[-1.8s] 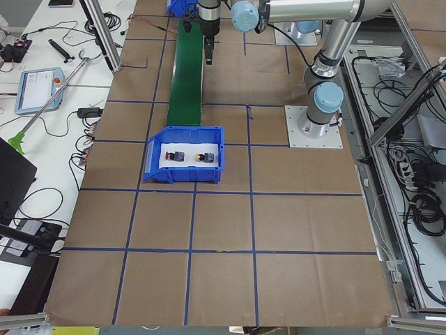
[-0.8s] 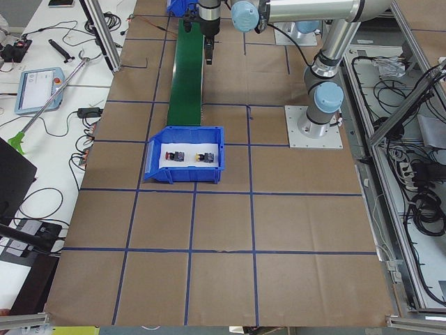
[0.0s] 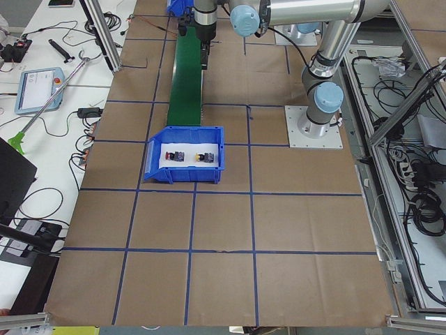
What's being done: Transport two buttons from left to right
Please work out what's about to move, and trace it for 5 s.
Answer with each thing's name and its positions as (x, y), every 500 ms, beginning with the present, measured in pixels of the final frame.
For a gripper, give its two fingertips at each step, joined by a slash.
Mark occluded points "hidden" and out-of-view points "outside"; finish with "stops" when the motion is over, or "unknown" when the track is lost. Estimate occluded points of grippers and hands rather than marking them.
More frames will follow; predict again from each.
yellow-capped push button: (205, 158) (205, 158) (205, 158) (205, 158) (205, 158) (205, 158) (205, 158) (205, 158) (203, 154) (198, 145) (193, 131)
robot's left gripper: (204, 70)/(206, 55) (204, 113)/(205, 95) (208, 135)/(208, 116) (207, 146)/(206, 127) (202, 156)/(202, 138) (202, 162)/(203, 144) (204, 165)/(206, 148) (205, 165)/(206, 150) (204, 162)/(205, 154) (199, 157)/(200, 149) (194, 139)/(194, 131)

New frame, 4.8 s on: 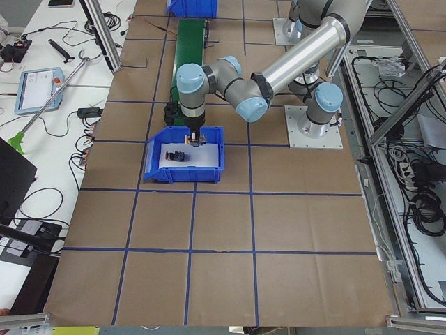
yellow-capped push button: (195, 140) (190, 114) (185, 88) (186, 91) (188, 98) (189, 98) (189, 95) (189, 93) (189, 90) (189, 87) hidden
robot's left gripper: (196, 146)/(197, 137) (187, 119)/(188, 111) (185, 93)/(186, 86) (187, 96)/(188, 90) (190, 104)/(191, 98) (185, 103)/(187, 90) (180, 86)/(182, 72) (185, 72)/(188, 57) (185, 84)/(187, 68) (183, 107)/(185, 89) (181, 129)/(183, 111)

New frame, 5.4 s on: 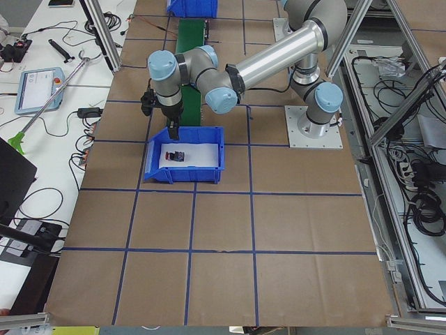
yellow-capped push button: hidden (190, 77) (190, 75) (190, 73) (190, 70) (191, 68) (191, 65) hidden hidden hidden hidden
red-capped push button: (175, 156) (175, 156) (175, 156) (175, 156) (175, 156) (174, 151) (172, 145) (177, 132) (180, 112) (181, 97) (183, 92)
robot's left gripper: (177, 139)/(179, 120) (175, 151)/(177, 133) (177, 160)/(179, 143) (178, 164)/(180, 146) (177, 165)/(179, 149) (177, 161)/(178, 154) (173, 153)/(174, 146) (183, 135)/(184, 127) (183, 118)/(184, 111) (186, 92)/(186, 85) (187, 92)/(188, 86)
robot's right gripper: outside outside outside outside outside outside outside outside (206, 5)/outside (201, 12)/(202, 3) (197, 20)/(199, 12)

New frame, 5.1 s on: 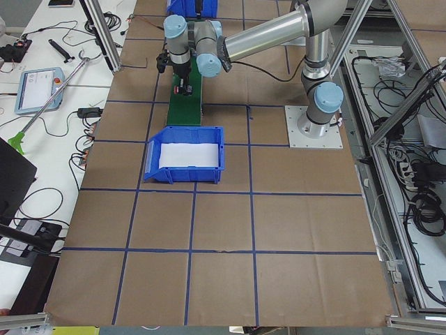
red-capped push button: (183, 90) (182, 99) (181, 103) (182, 103) (182, 101) (183, 97) (183, 94) (183, 91) (184, 87) (184, 84) (184, 81)
robot's left gripper: (186, 95)/(187, 89) (183, 104)/(185, 98) (184, 109)/(185, 103) (182, 110)/(185, 98) (182, 100)/(185, 87) (190, 75)/(193, 61) (199, 59)/(202, 46) stops
robot's right gripper: (197, 22)/(198, 13) (196, 21)/(198, 13) (198, 21)/(200, 13) (197, 21)/(199, 13) (195, 23)/(197, 15) (190, 26)/(193, 19) (189, 30)/(192, 22) (190, 34)/(192, 27) (191, 38)/(194, 31) (192, 36)/(193, 33) (190, 10)/(191, 6)

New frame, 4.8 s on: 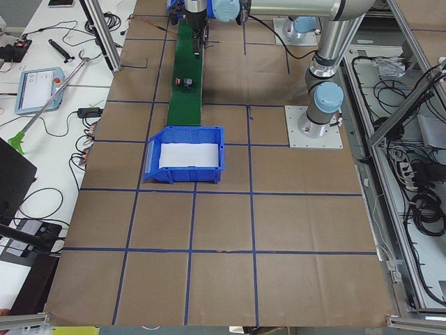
red-capped push button: (184, 82) (184, 80) (185, 77) (185, 74) (185, 71) (185, 69) (185, 66) (186, 64) (186, 61) (186, 58) (186, 55)
robot's right gripper: (190, 22)/(190, 18) outside outside outside outside (202, 4)/(202, 1) (203, 5)/(203, 2) (203, 5)/(203, 0) outside outside outside

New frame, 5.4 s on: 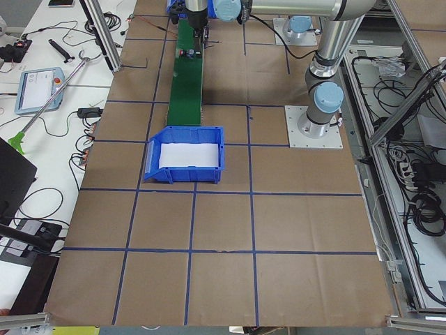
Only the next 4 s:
red-capped push button: (187, 53) (187, 50) (187, 48) (188, 45) (188, 42) (188, 40) (188, 36) (188, 34) (189, 31)
robot's right gripper: outside (191, 4)/outside (191, 10)/(195, 3) (188, 16)/(191, 9) (183, 21)/(187, 15) (183, 27)/(187, 21) (185, 32)/(188, 25) (186, 35)/(189, 29) (187, 36)/(190, 28)

